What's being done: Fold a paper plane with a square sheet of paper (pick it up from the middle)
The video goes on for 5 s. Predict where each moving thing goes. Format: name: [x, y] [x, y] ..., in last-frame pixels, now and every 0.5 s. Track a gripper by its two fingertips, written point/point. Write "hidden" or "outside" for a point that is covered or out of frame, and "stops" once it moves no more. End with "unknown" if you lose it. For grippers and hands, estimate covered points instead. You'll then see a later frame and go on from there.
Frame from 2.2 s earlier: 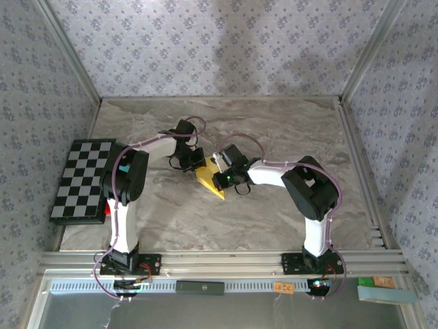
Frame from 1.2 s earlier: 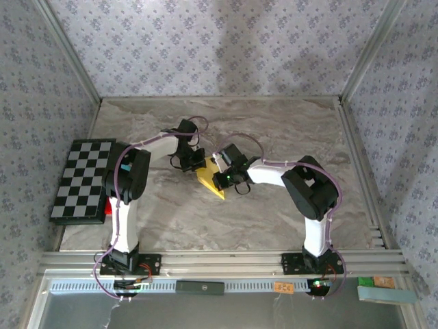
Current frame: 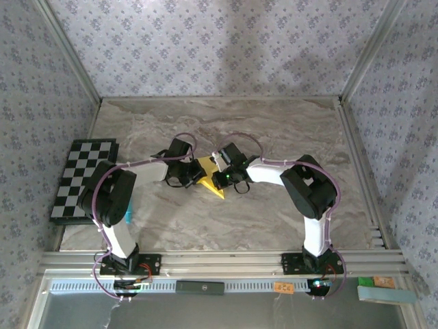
robot's right gripper: [215, 182]/[215, 182] [215, 182]/[215, 182] [215, 182]/[215, 182] [215, 182]/[215, 182] [215, 182]/[215, 182] [217, 178]/[220, 177] [217, 181]/[218, 180] [214, 191]/[214, 191] [215, 192]/[215, 192] [215, 192]/[216, 192] [221, 195]/[221, 195]

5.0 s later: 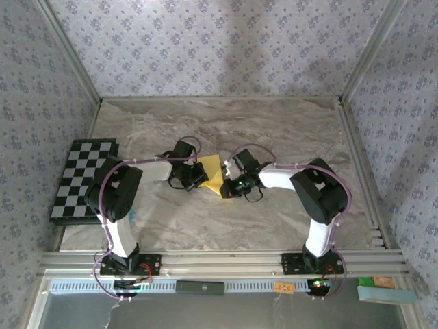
robot's left gripper: [207, 182]/[207, 182] [207, 182]/[207, 182] [207, 182]/[207, 182] [208, 175]/[209, 174] [214, 184]/[215, 184] [214, 186]/[214, 186] [213, 186]/[214, 185] [196, 176]/[198, 175] [196, 166]/[199, 164] [205, 178]/[207, 177] [204, 176]/[206, 175]
robot's right gripper: [222, 196]/[222, 196] [224, 191]/[224, 191] [220, 194]/[220, 194] [220, 194]/[220, 194] [221, 194]/[221, 194] [221, 194]/[221, 194] [221, 194]/[221, 194] [222, 194]/[222, 194] [220, 192]/[221, 192] [218, 180]/[219, 180] [221, 182]/[222, 182]

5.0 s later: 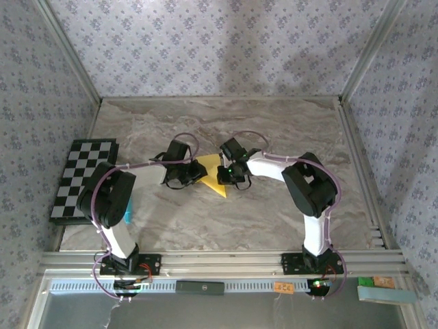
robot's left gripper: [204, 176]/[206, 175] [196, 179]/[200, 176] [199, 180]/[202, 177] [203, 176]/[206, 174] [205, 175]/[205, 175] [206, 171]/[207, 171] [205, 173]/[205, 173] [205, 174]/[205, 174] [205, 174]/[205, 173] [204, 174]/[205, 172] [196, 168]/[200, 162]
robot's right gripper: [221, 181]/[222, 181] [221, 181]/[223, 181] [221, 181]/[223, 181] [222, 181]/[223, 181] [219, 179]/[223, 179] [221, 177]/[229, 173] [215, 184]/[223, 178] [213, 184]/[220, 177] [214, 187]/[221, 181] stops

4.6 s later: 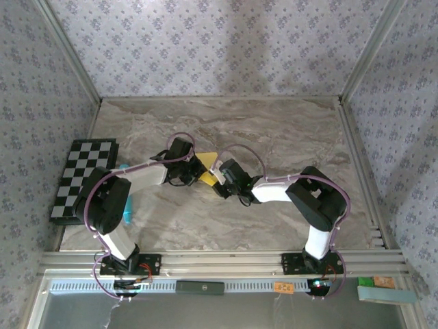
robot's left gripper: [204, 174]/[205, 172] [191, 168]/[195, 163] [195, 180]/[197, 178] [201, 178]/[202, 176] [201, 180]/[203, 177] [201, 180]/[203, 178] [201, 180]/[203, 178] [201, 175]/[203, 172] [202, 180]/[204, 177] stops

